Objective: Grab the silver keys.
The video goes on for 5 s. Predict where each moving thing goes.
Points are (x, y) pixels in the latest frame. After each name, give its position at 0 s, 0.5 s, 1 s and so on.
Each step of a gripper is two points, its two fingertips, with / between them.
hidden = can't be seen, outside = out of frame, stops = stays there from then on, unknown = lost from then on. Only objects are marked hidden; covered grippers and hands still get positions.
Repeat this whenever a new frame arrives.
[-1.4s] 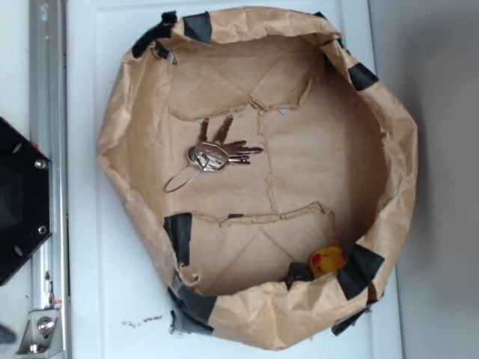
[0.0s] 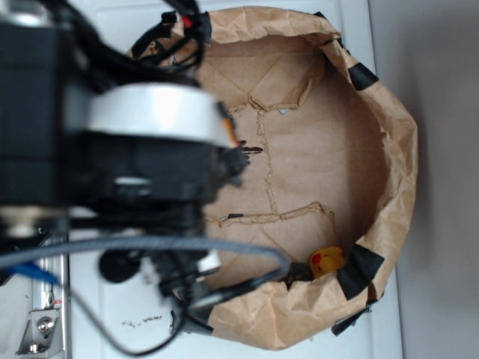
silver keys on a wire ring: (214, 153) (214, 153) (214, 153) (214, 153) (214, 156) (222, 159) (234, 162) hidden (215, 161) (216, 158) (218, 156)
robot's right gripper: (172, 167)/(196, 260) (214, 158)/(246, 232) (216, 167)/(246, 233) (209, 177)/(234, 238) (209, 176)/(230, 227) (213, 195)/(221, 216) (215, 197)/(221, 213) (209, 197)/(216, 214) (236, 155)/(247, 173) (238, 151)/(249, 168) (229, 162)/(240, 180)

